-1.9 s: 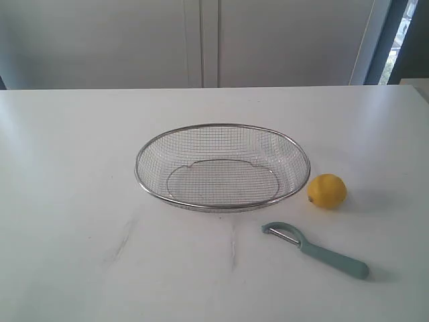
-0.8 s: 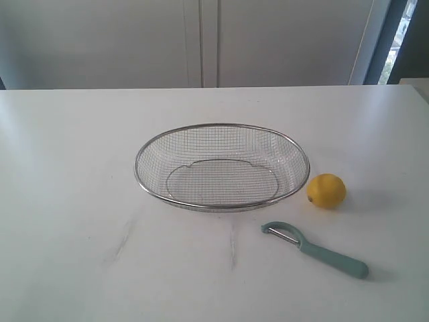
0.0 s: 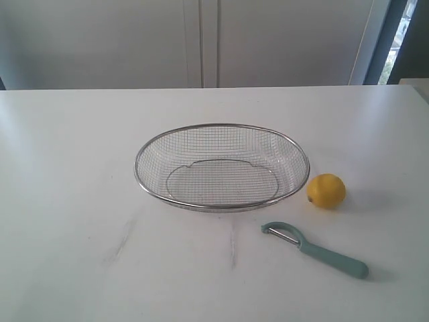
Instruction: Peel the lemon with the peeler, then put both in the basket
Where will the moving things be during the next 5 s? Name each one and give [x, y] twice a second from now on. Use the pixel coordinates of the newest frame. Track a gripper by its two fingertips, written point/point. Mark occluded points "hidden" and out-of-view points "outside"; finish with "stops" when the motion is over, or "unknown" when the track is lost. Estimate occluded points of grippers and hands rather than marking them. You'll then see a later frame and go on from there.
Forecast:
robot's right gripper: outside outside outside outside outside [406, 156]/[406, 156] [412, 252]/[412, 252] [405, 266]/[405, 266] [369, 247]/[370, 247] [356, 252]/[356, 252] [335, 236]/[340, 227]

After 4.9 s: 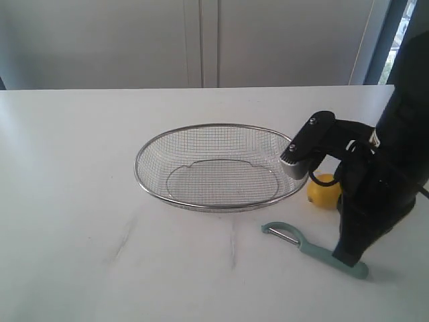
teal peeler: [316, 250] [316, 250] [316, 250] [316, 250] [316, 250] [316, 250] [316, 250] [320, 254] [329, 252] [331, 252] [350, 234]
robot's right gripper: [347, 237]/[348, 235] [316, 255]/[330, 224] [321, 261]/[330, 230] [329, 268]/[336, 236] [327, 275]/[333, 246] [329, 273]/[337, 245] [329, 277]/[336, 252] [332, 276]/[337, 260] [341, 274]/[349, 258] [332, 284]/[347, 273] [364, 273]/[379, 259]

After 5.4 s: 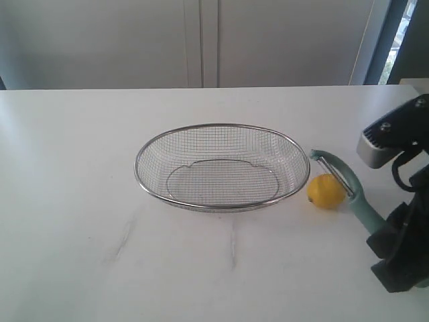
teal peeler: [369, 216] [384, 187] [397, 155] [404, 113] [393, 114] [380, 110] [380, 106] [380, 105] [383, 118] [387, 126] [391, 123]
robot's left gripper: outside outside outside outside outside outside outside outside outside [15, 142]/[17, 141] outside
robot's right gripper: [373, 253]/[390, 239] [380, 218]/[399, 205] [402, 198]/[424, 189] [395, 146]/[420, 142] [383, 144]/[405, 141] [368, 141]/[388, 138] [367, 137]/[388, 134] [367, 137]/[388, 134] [368, 149]/[388, 146] [377, 157]/[398, 153] [379, 156]/[400, 152]

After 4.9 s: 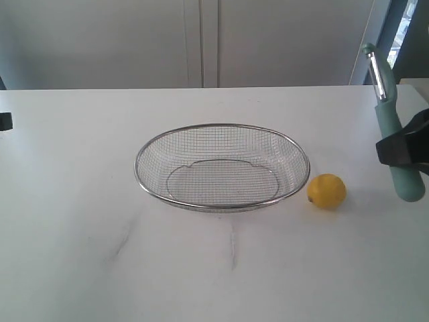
teal peeler: [391, 123] [391, 123] [398, 130] [412, 146] hidden hidden hidden hidden hidden hidden hidden
robot's left gripper: outside outside [138, 171]/[140, 173] [273, 178]/[274, 181] [338, 175]/[339, 178] [336, 152]/[351, 199] [326, 162]/[340, 210] [327, 164]/[341, 209] [328, 170]/[339, 210] [332, 172]/[342, 209] [338, 175]/[349, 214]
robot's right gripper: [379, 156]/[400, 152] [379, 156]/[400, 153] [381, 162]/[402, 159] outside outside outside outside stops

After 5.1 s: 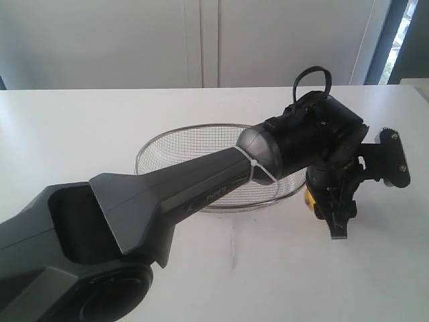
yellow lemon: [326, 196] [316, 162] [292, 114] [260, 79] [186, 95] [130, 106] [127, 102] [126, 101] stops
teal peeler: hidden hidden hidden hidden hidden [333, 129] [247, 146] [210, 180] [206, 186] [208, 182] [210, 175]
robot's left gripper: [332, 178]/[344, 217] [328, 174]/[341, 214] [310, 127]/[327, 153] [267, 71]/[283, 85] [198, 78]/[201, 90] [136, 87]/[132, 115] [133, 78]/[129, 108] [132, 76]/[131, 106] stops
robot's right gripper: outside outside outside outside outside [297, 162]/[313, 165] [239, 175]/[250, 180] [197, 207]/[208, 210] [203, 210]/[214, 210] [204, 206]/[215, 205] [206, 202]/[217, 199]

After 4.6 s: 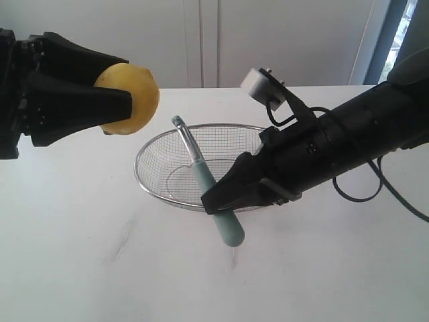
yellow lemon: [126, 99] [126, 99] [126, 99] [122, 104] [119, 108] [118, 114] [123, 119] [126, 124] stops
teal peeler: [208, 181] [210, 174] [211, 170] [193, 172] [176, 173] [162, 175] [154, 179] [145, 184] [144, 183] [146, 179] [159, 157]
robot's left gripper: [131, 75]/[133, 103] [131, 75]/[133, 103] [131, 75]/[133, 103] [130, 74]/[133, 102] [122, 85]/[133, 110] [123, 92]/[136, 124] [129, 100]/[142, 135] stops
robot's right gripper: [204, 206]/[215, 205] [207, 199]/[218, 196] [207, 197]/[218, 194] [180, 217]/[193, 214] [159, 197]/[175, 199] [141, 202]/[158, 204] [138, 203]/[156, 205] [128, 203]/[146, 207] [127, 201]/[145, 206] [129, 198]/[147, 203] [143, 179]/[162, 183]

